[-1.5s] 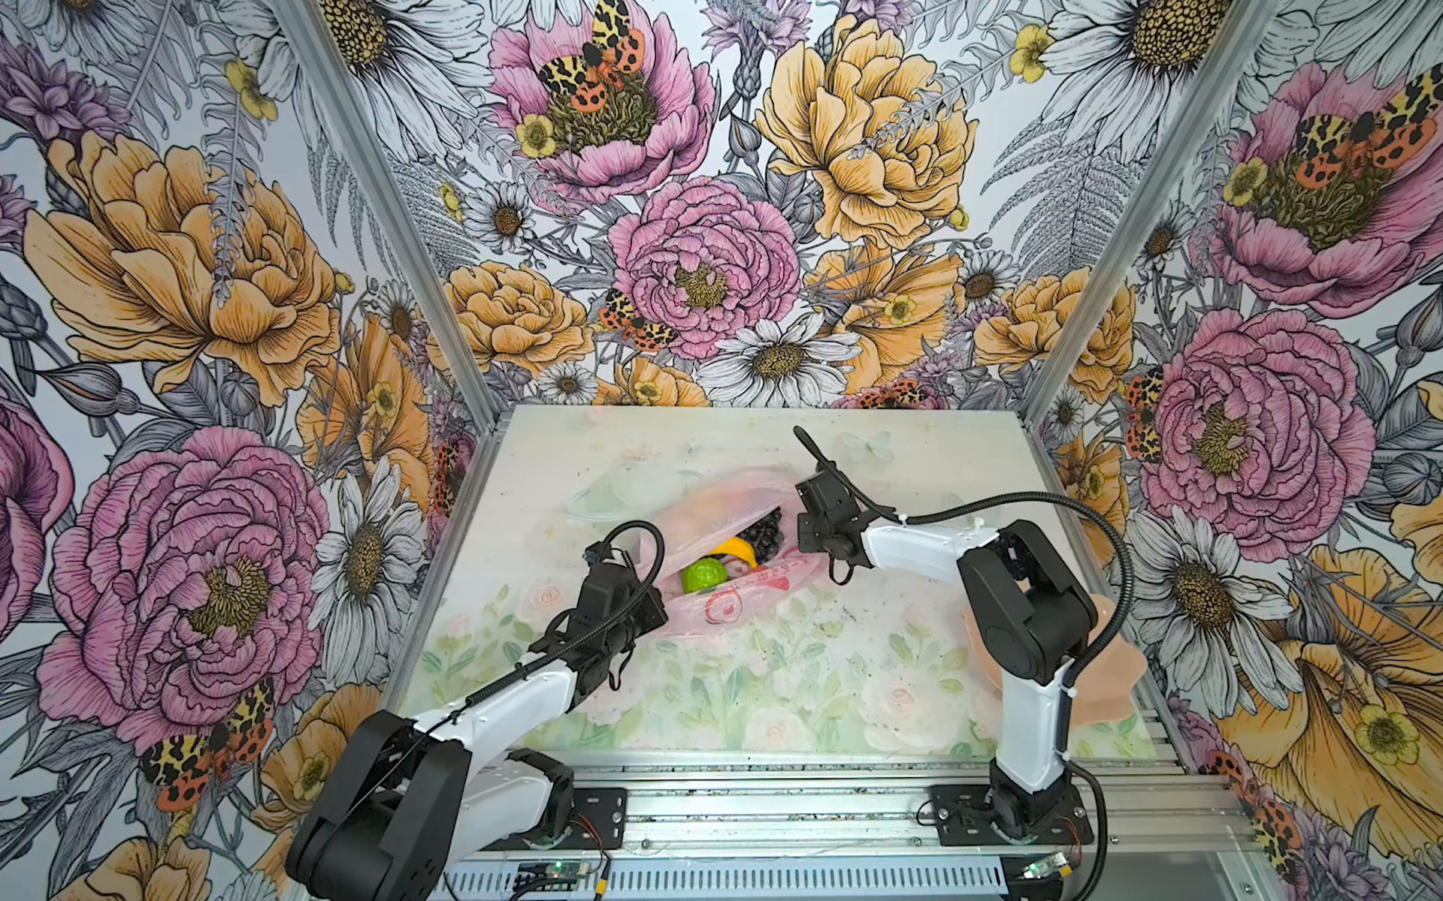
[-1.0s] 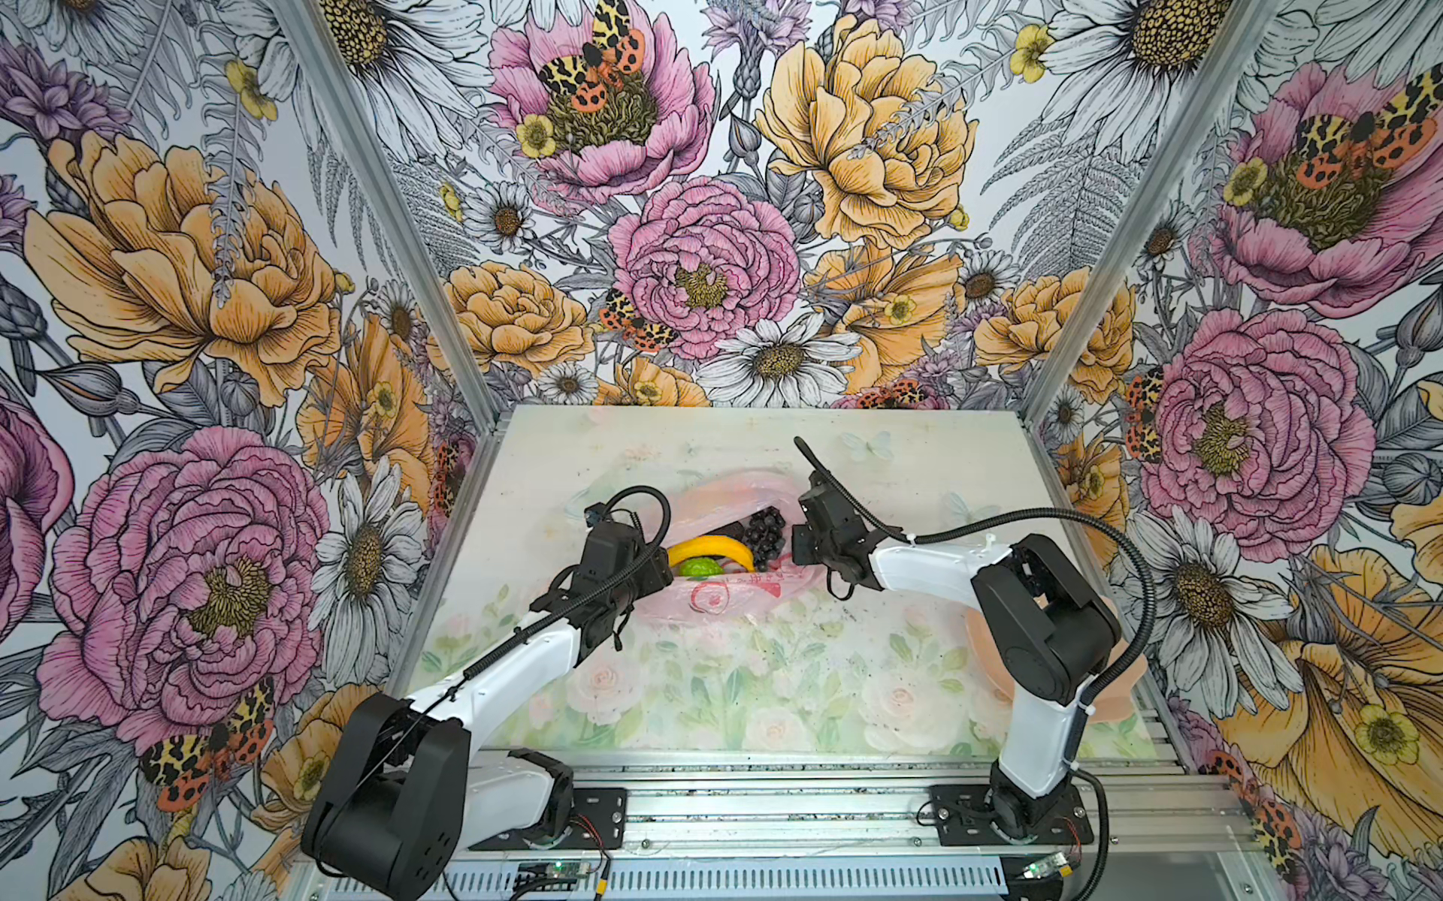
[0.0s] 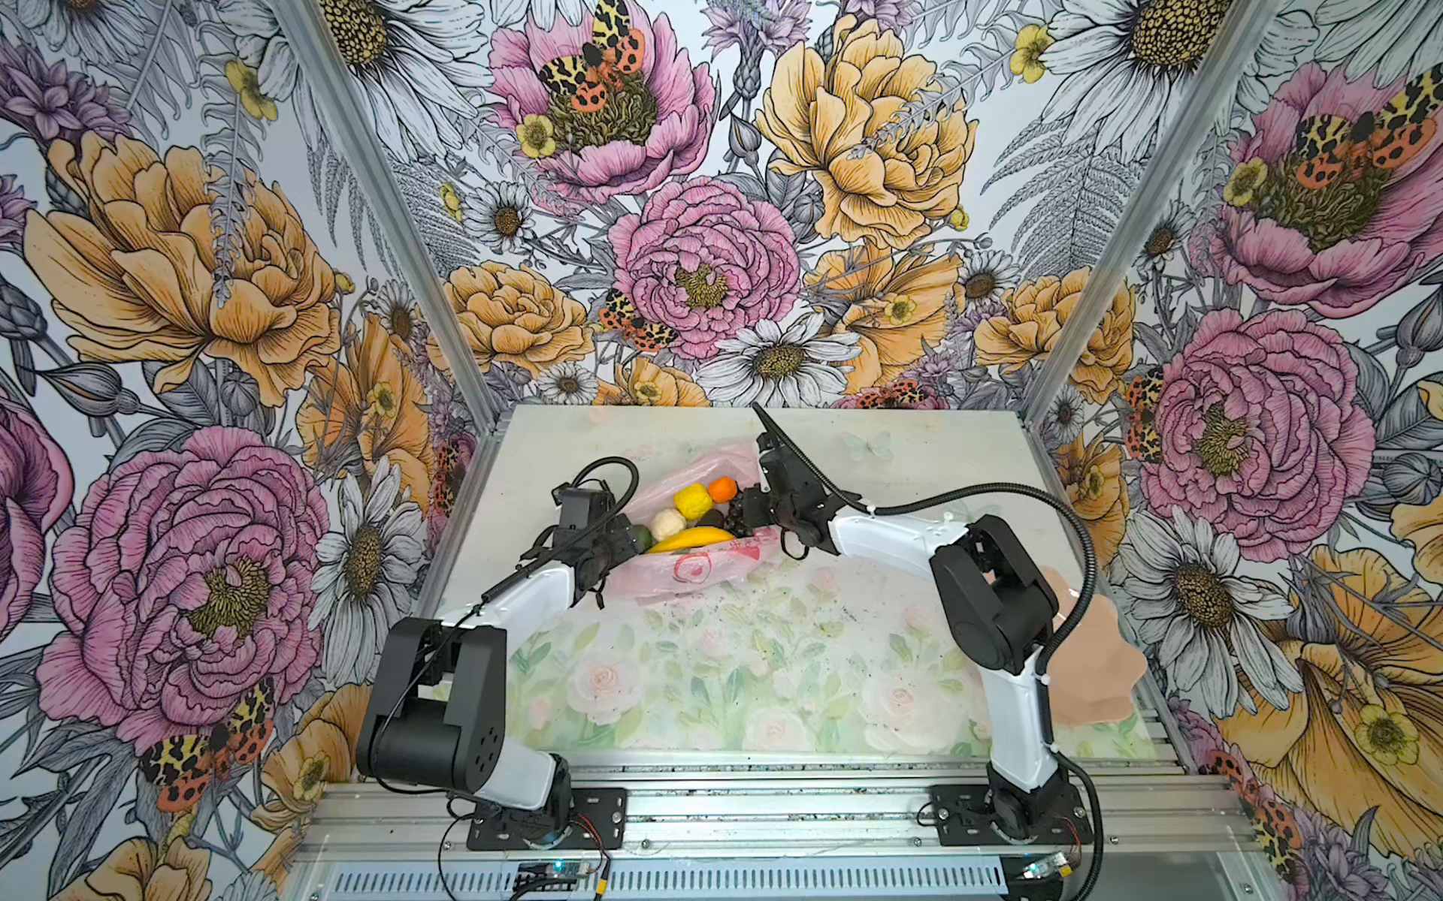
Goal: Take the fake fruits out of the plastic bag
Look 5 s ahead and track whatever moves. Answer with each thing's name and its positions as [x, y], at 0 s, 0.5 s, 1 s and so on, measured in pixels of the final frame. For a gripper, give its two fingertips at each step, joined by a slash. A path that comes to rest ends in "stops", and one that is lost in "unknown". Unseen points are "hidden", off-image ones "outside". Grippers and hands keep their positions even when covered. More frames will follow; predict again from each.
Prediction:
beige pear: [667, 525] hidden hidden hidden [645, 532] stops
yellow lemon: [692, 502] hidden hidden hidden [667, 509] stops
small orange: [721, 489] hidden hidden hidden [688, 489] stops
robot's left gripper: [592, 555]/[630, 533] [582, 571]/[621, 546] [612, 585]/[647, 566] [631, 604]/[664, 589] [588, 589]/[631, 563] [580, 570]/[612, 548] [598, 556]/[613, 548] [601, 560]/[608, 556] [609, 560]/[613, 557] stops
robot's right gripper: [749, 496]/[749, 496] [706, 487]/[731, 483] [735, 500]/[783, 502] [704, 549]/[749, 551] [736, 576]/[759, 575] [737, 579]/[760, 577] [742, 561]/[787, 556] [841, 553]/[890, 555] [957, 579]/[1005, 606] [947, 609]/[997, 634] [917, 616]/[967, 637]

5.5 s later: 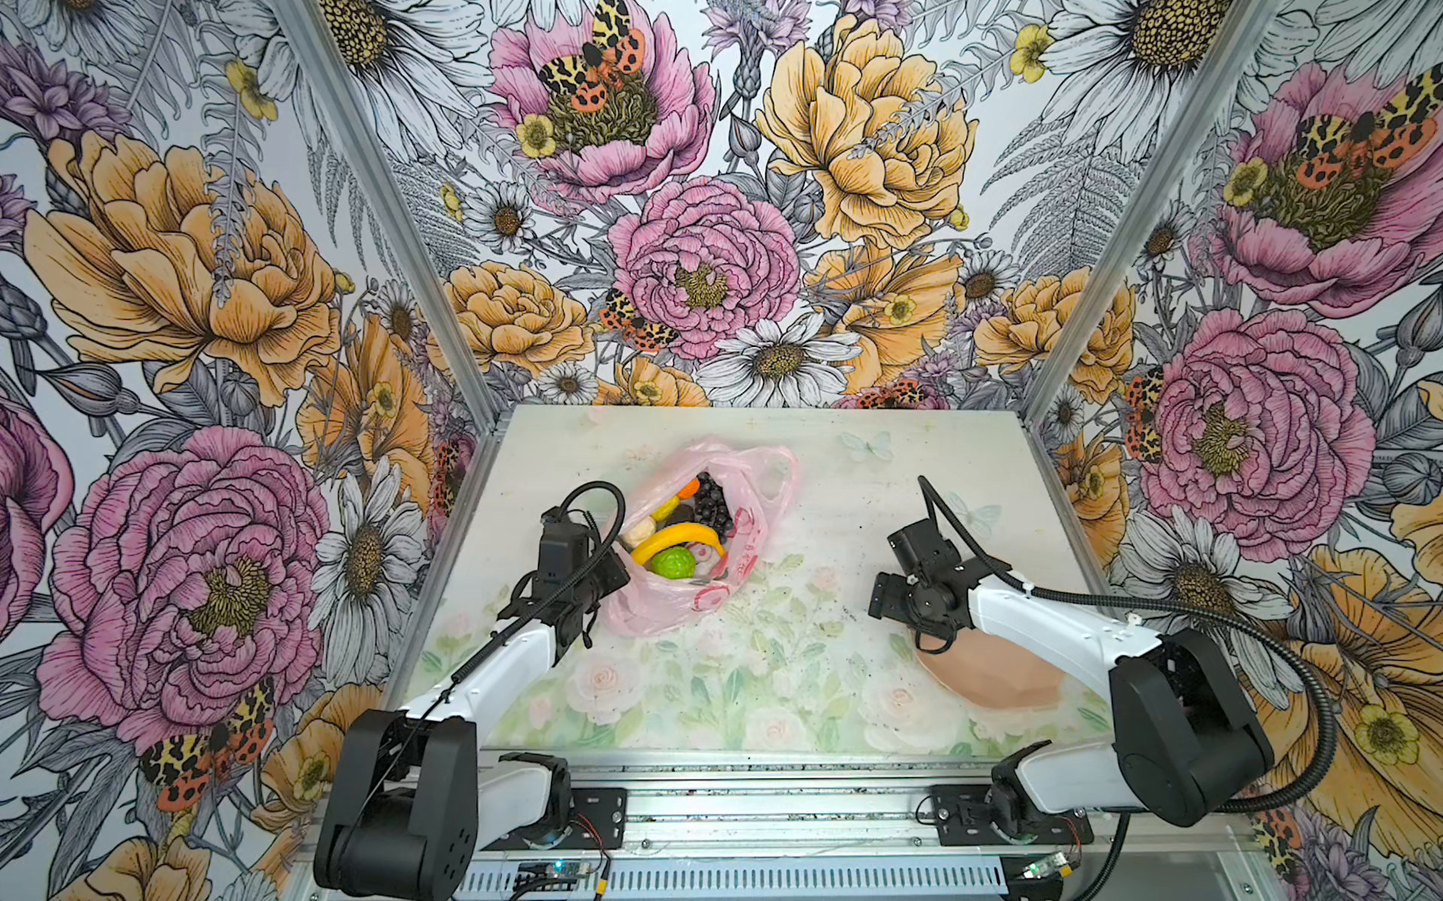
peach scalloped bowl: [994, 637] [904, 617] [856, 607] stops
robot's right gripper: [874, 605]/[921, 620] [779, 589]/[825, 594] [743, 590]/[789, 591] [748, 537]/[795, 532] [679, 554]/[720, 546] [658, 560]/[702, 554] [654, 566]/[697, 560] [657, 566]/[693, 561] [664, 550]/[702, 543] [693, 556]/[732, 548] [792, 557]/[832, 556]

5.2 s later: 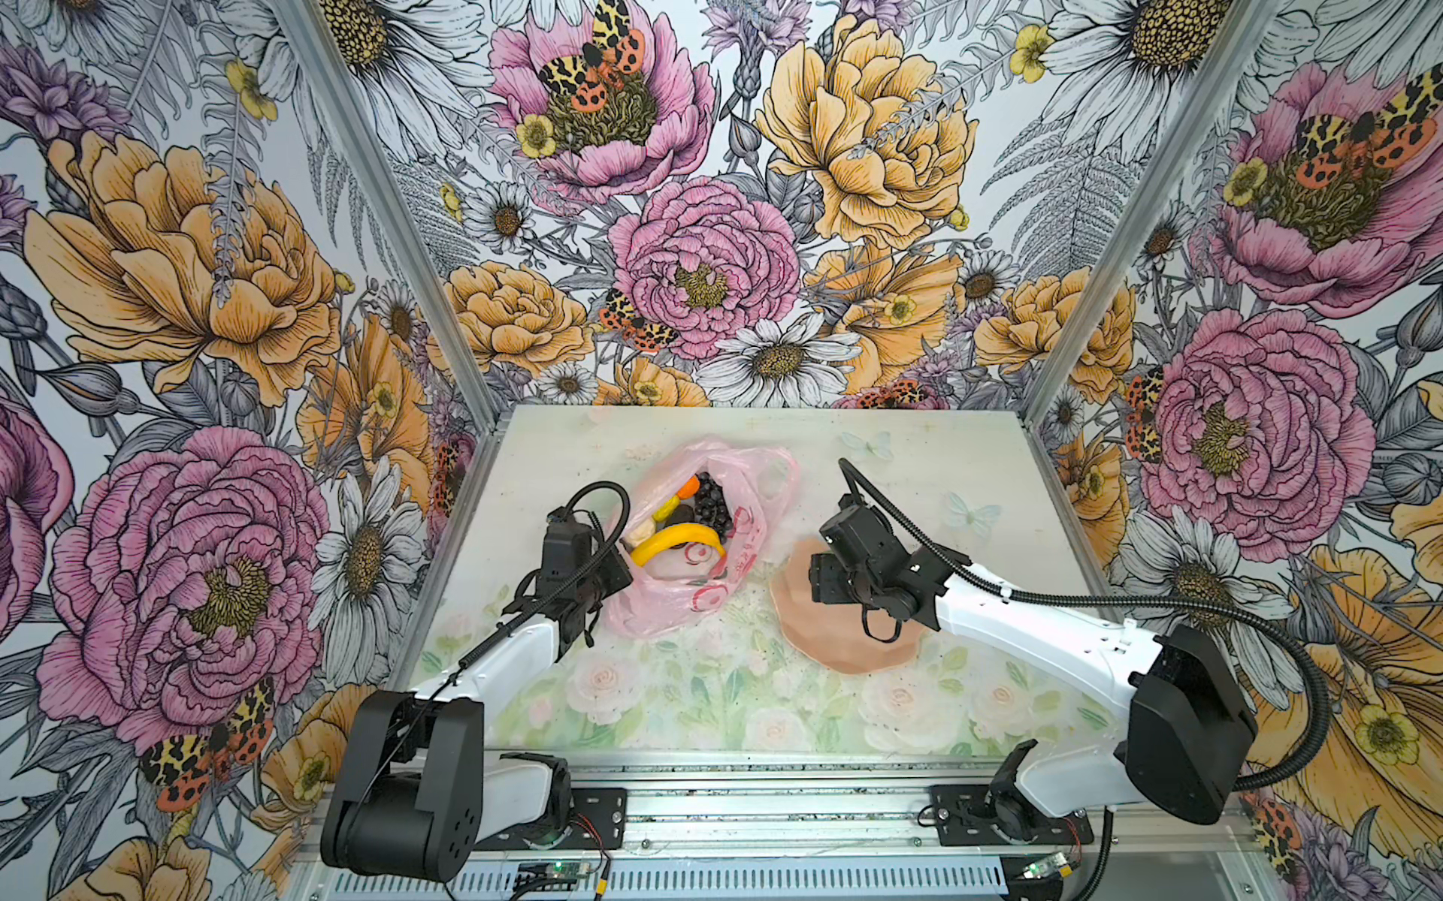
robot's right gripper: [814, 573]/[854, 573] [829, 588]/[869, 588] [828, 597]/[870, 596] [823, 593]/[877, 592] [803, 551]/[855, 550] [717, 527]/[764, 519] [681, 519]/[720, 512] [637, 530]/[672, 522] [615, 524]/[648, 516] [615, 528]/[650, 519] [617, 539]/[649, 532]

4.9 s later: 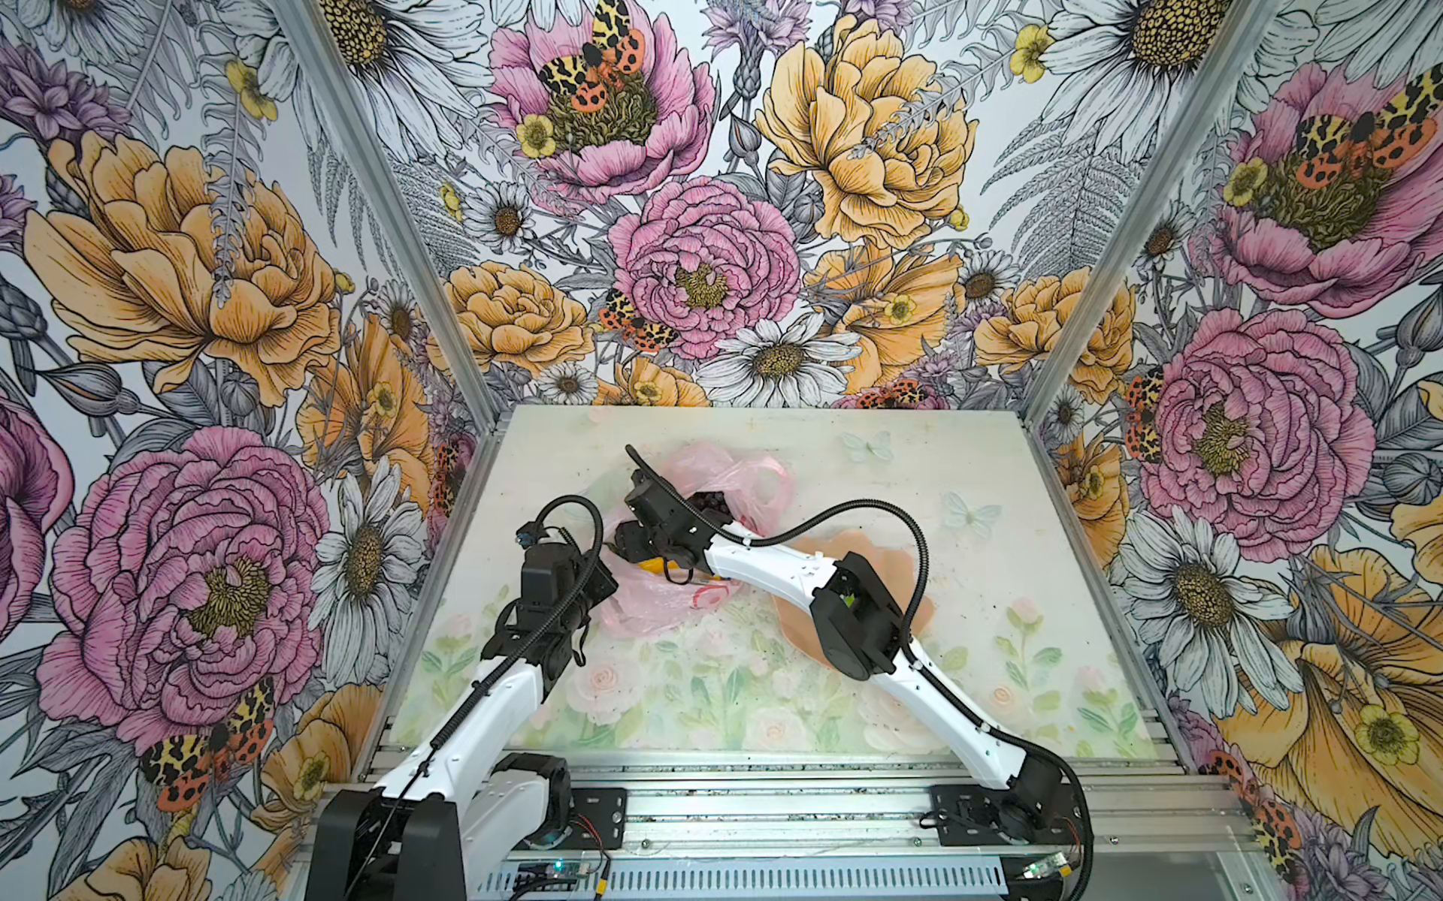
robot's right gripper: [617, 539]/[649, 531] [622, 537]/[653, 530] [638, 530]/[668, 523] [680, 550]/[710, 539] [753, 578]/[783, 562] [802, 569]/[833, 555] [805, 575]/[833, 559] [805, 584]/[833, 564] [803, 584]/[834, 562] [802, 577]/[841, 554] [828, 544]/[873, 542]

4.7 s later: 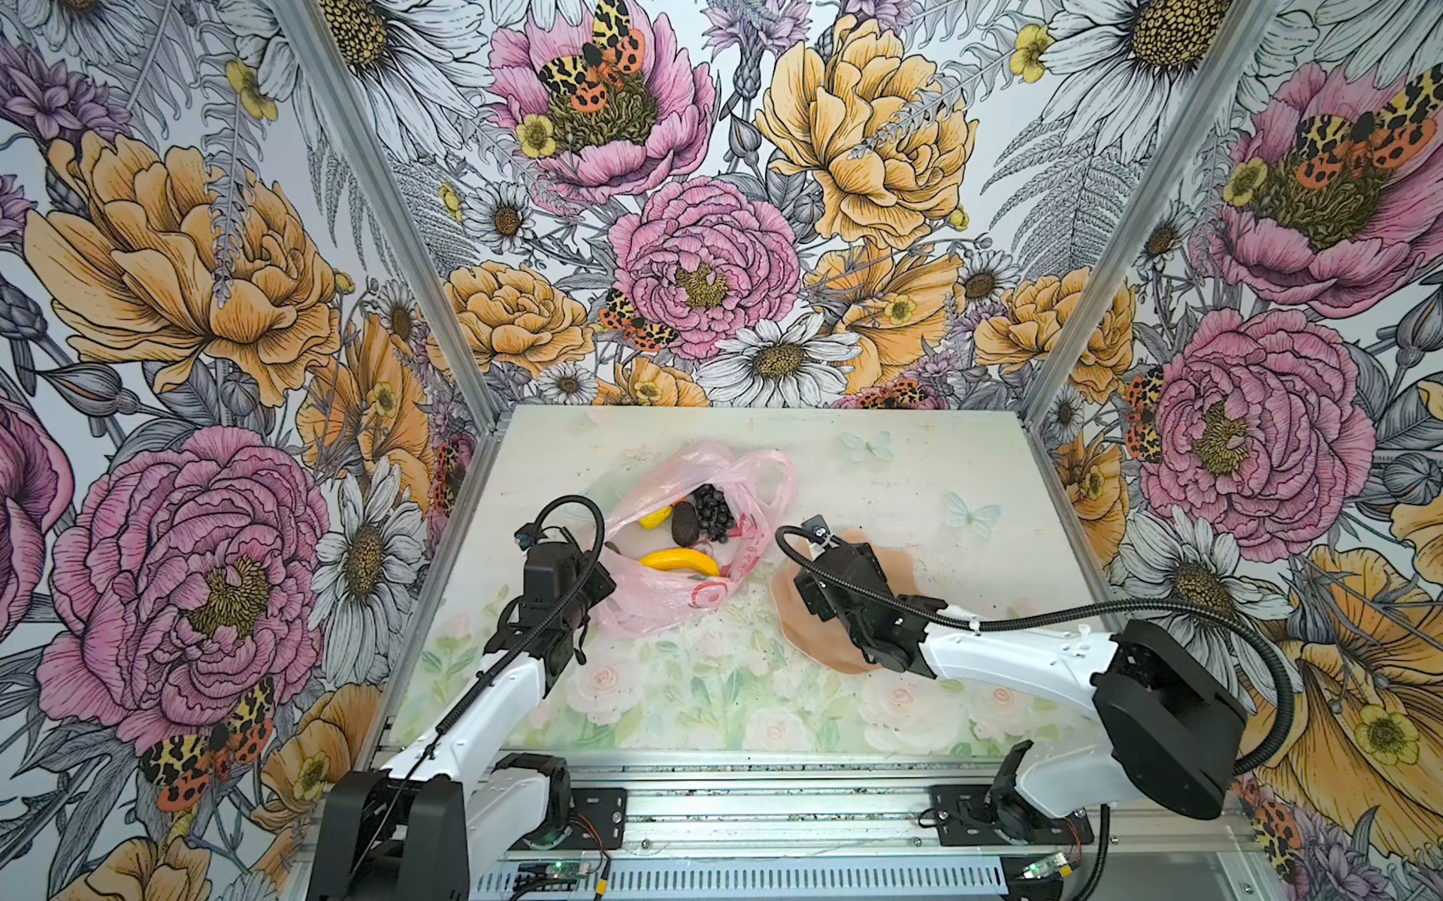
robot's left gripper: [594, 564]/[594, 564] [595, 565]/[596, 565] [621, 576]/[621, 576] [616, 597]/[616, 597] [604, 595]/[604, 595] [605, 579]/[605, 579] stops
robot's right gripper: [806, 569]/[848, 549] [819, 545]/[862, 548] [715, 535]/[753, 534] [663, 544]/[697, 538] [633, 529]/[670, 517] [624, 522]/[660, 505] [624, 522]/[657, 507] [627, 523]/[654, 510] [632, 539]/[657, 526] [645, 541]/[671, 528] [657, 536]/[685, 523]

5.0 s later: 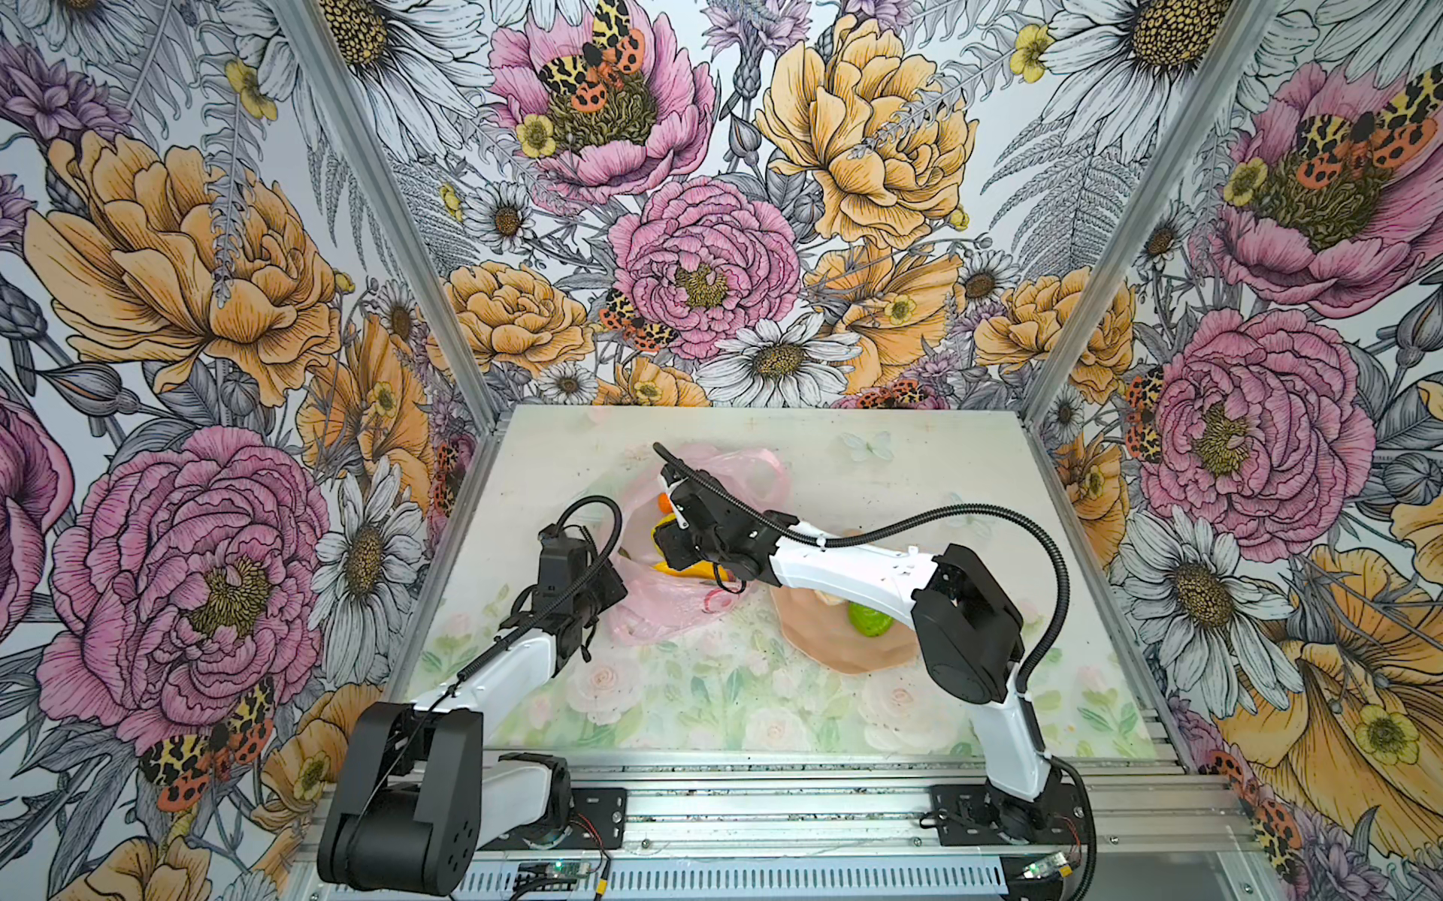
yellow lemon: [670, 532] [735, 541] [814, 570] hidden hidden hidden hidden hidden hidden [830, 622] [830, 622]
robot's right gripper: [657, 535]/[685, 523] [725, 546]/[754, 533] [801, 575]/[831, 566] [807, 617]/[837, 603] [811, 626]/[838, 610] [816, 624]/[845, 604] [806, 628]/[843, 603] [799, 621]/[841, 598] [750, 574]/[795, 560] [690, 546]/[731, 539] [672, 535]/[708, 531]

